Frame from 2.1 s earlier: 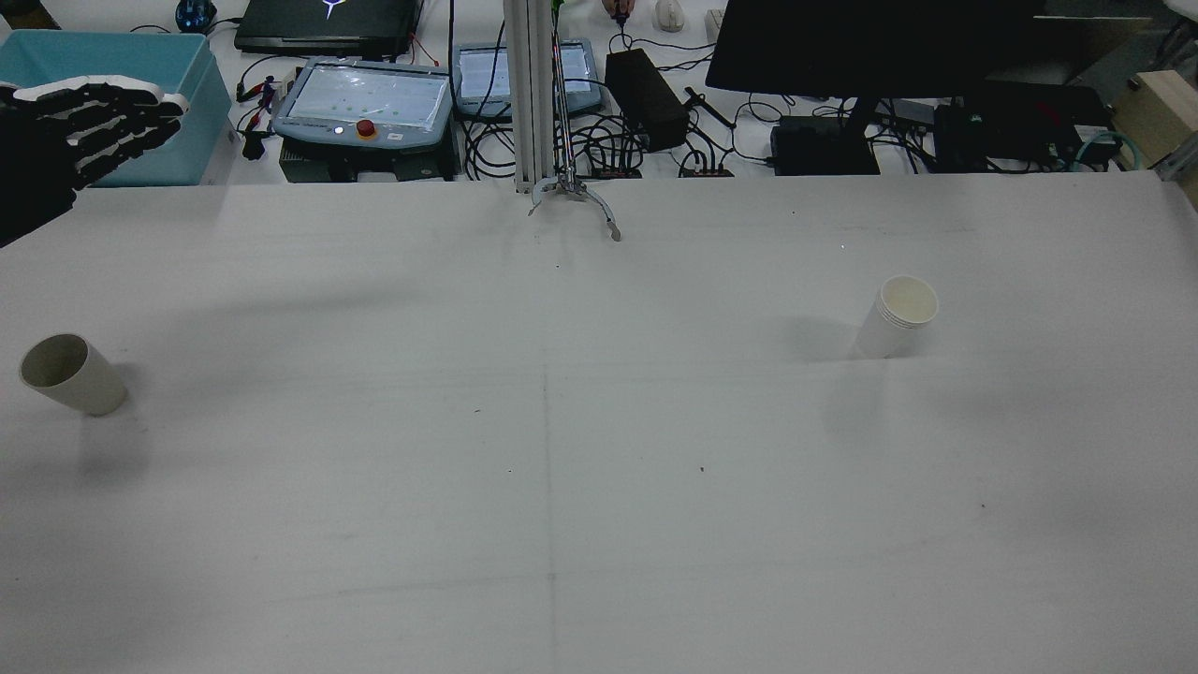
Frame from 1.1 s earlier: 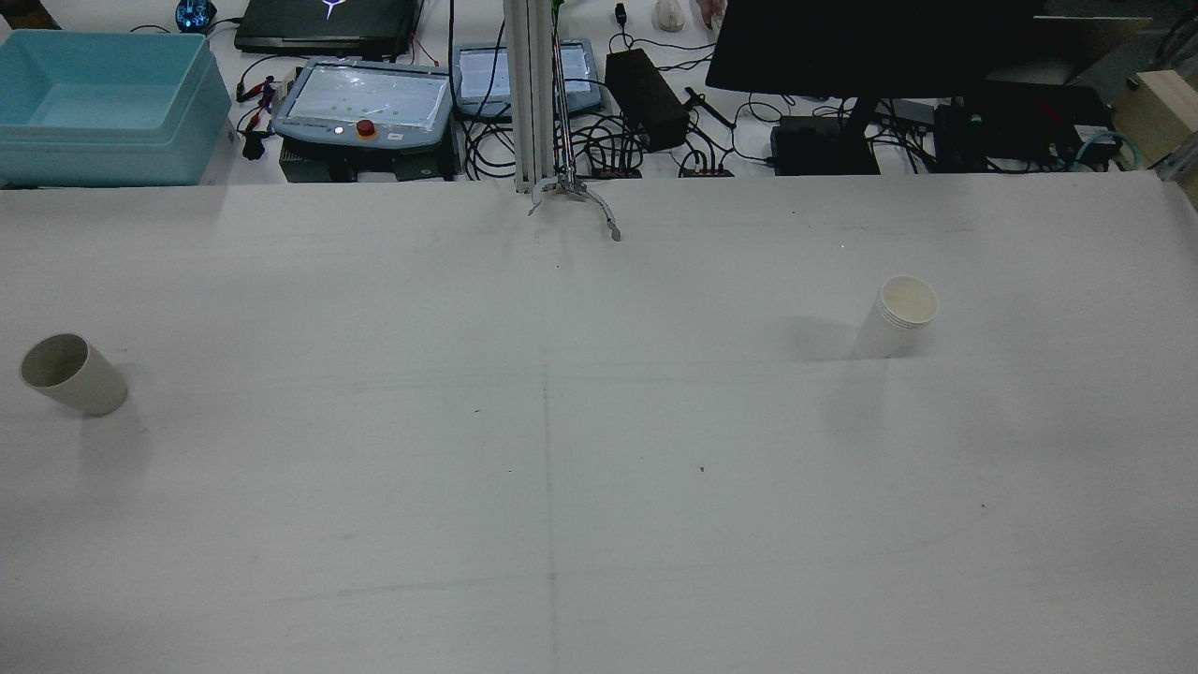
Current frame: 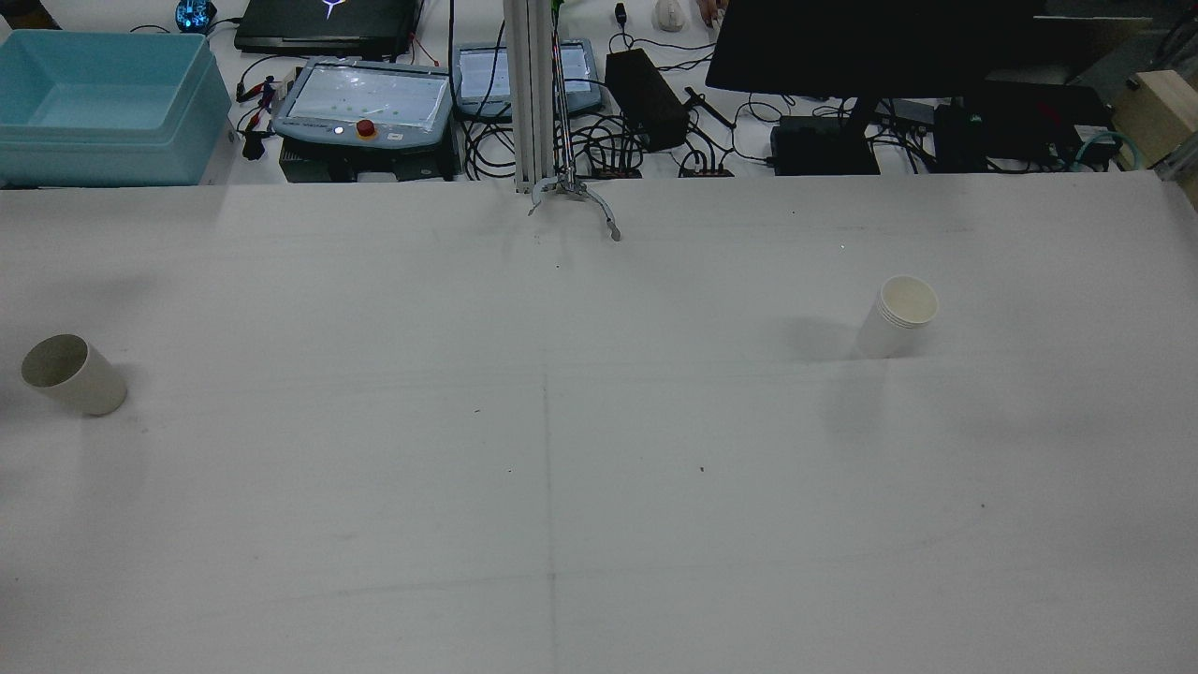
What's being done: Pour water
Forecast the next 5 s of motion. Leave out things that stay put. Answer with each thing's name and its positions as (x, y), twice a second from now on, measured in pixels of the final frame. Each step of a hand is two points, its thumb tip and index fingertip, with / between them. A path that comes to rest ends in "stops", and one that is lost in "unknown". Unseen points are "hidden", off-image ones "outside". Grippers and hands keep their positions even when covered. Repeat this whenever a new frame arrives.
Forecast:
left robot hand: outside outside outside outside outside (51, 436)/(105, 284) (71, 435)/(127, 287) (85, 437)/(144, 291) (93, 437)/(150, 317) (94, 433)/(139, 361) (94, 420)/(125, 372)

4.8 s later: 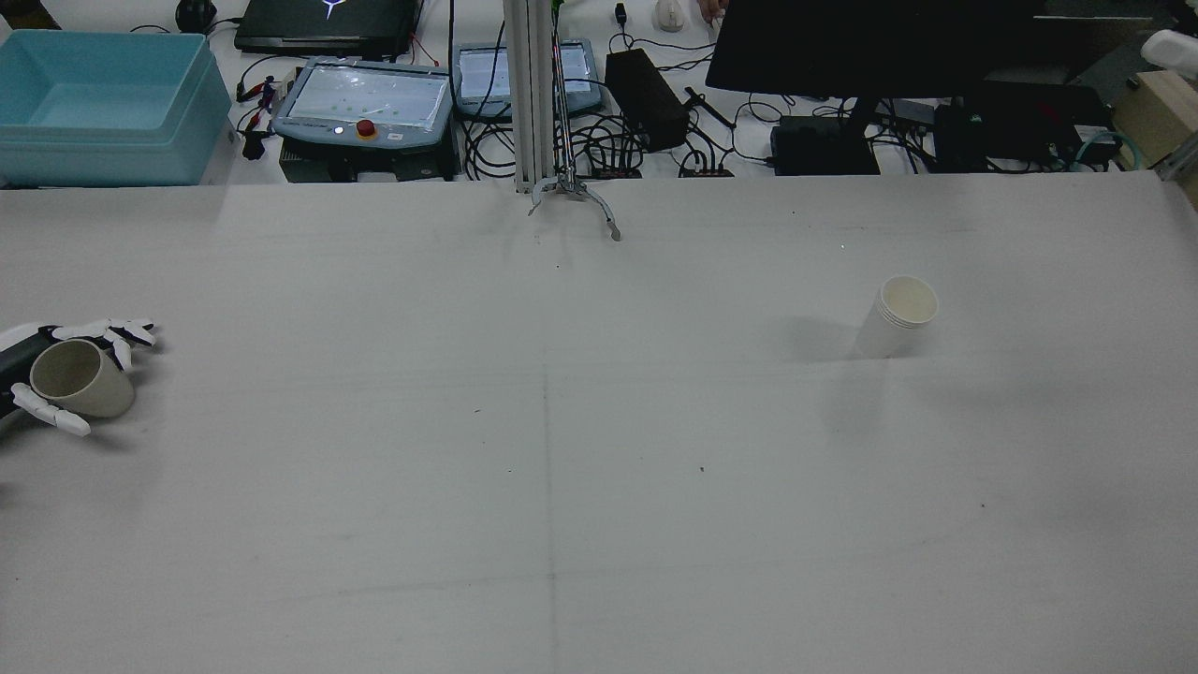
beige cup: (82, 378) (68, 377) (61, 346) (57, 296) (52, 299) (52, 304) (51, 305) (50, 306) (48, 307) stops
left robot hand: (88, 433)/(129, 369) (95, 406)/(119, 369) (88, 372)/(111, 338) (87, 322)/(108, 286) (84, 325)/(104, 288) (82, 330)/(103, 294) (82, 331)/(102, 295) (81, 332)/(102, 297) stops
right robot hand: (1147, 45)/(1194, 4) (1146, 41)/(1194, 3) (1111, 45)/(1161, 0) (1011, 97)/(1062, 9) (961, 191)/(990, 87) (981, 277)/(1005, 185) (948, 294)/(972, 209) (915, 311)/(939, 233) (884, 326)/(907, 255) (868, 324)/(885, 262) (867, 329)/(873, 273)

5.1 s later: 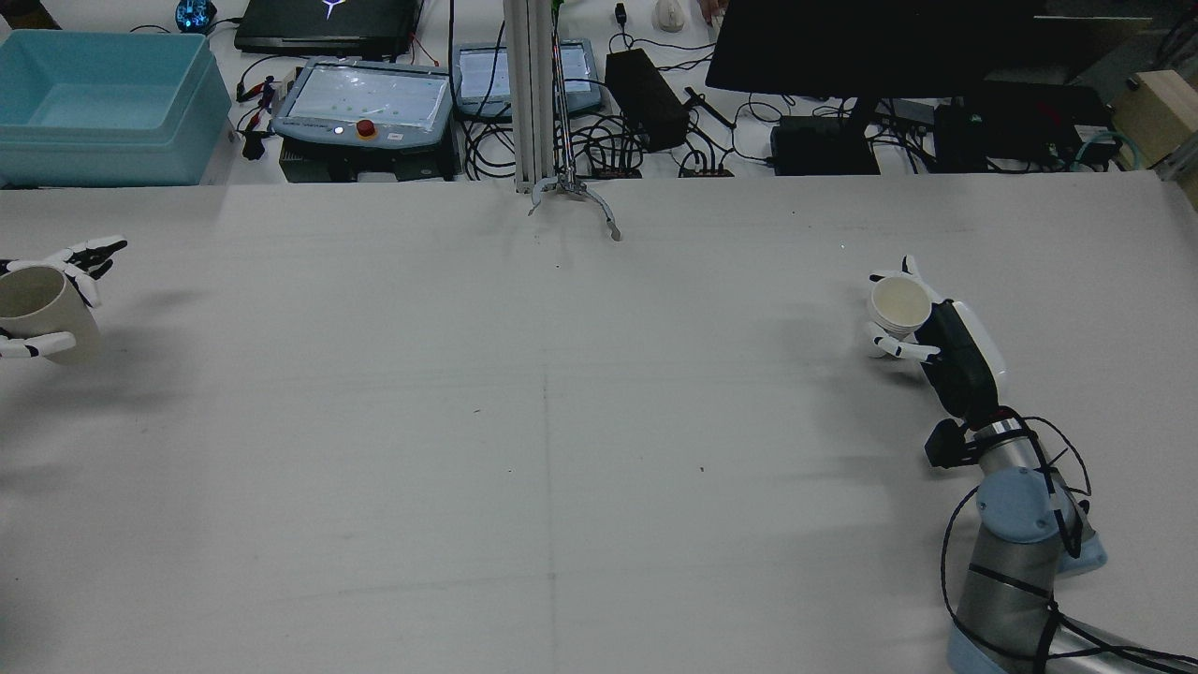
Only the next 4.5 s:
beige cup: (41, 315) (41, 316) (67, 308) (119, 299) (319, 287) (439, 321) (484, 350) (527, 377) (533, 380) (540, 389)
white paper cup: (893, 316) (893, 317) (891, 294) (889, 269) (889, 242) (871, 219) (789, 186) (710, 161) (666, 240) (657, 273)
left robot hand: (75, 341)/(95, 305) (74, 342)/(95, 307) (99, 336)/(121, 300) (148, 329)/(172, 292) (345, 323)/(369, 287) (464, 365)/(487, 329) (506, 396)/(531, 359) (545, 425)/(571, 388) (551, 427)/(578, 391) (559, 435)/(585, 400)
right robot hand: (869, 331)/(870, 277) (868, 332)/(872, 289) (864, 309)/(865, 264) (860, 285)/(858, 238) (855, 261)/(851, 210) (837, 246)/(831, 186) (761, 231)/(747, 155) (689, 223)/(668, 131) (670, 303)/(638, 186) (672, 333)/(633, 221)

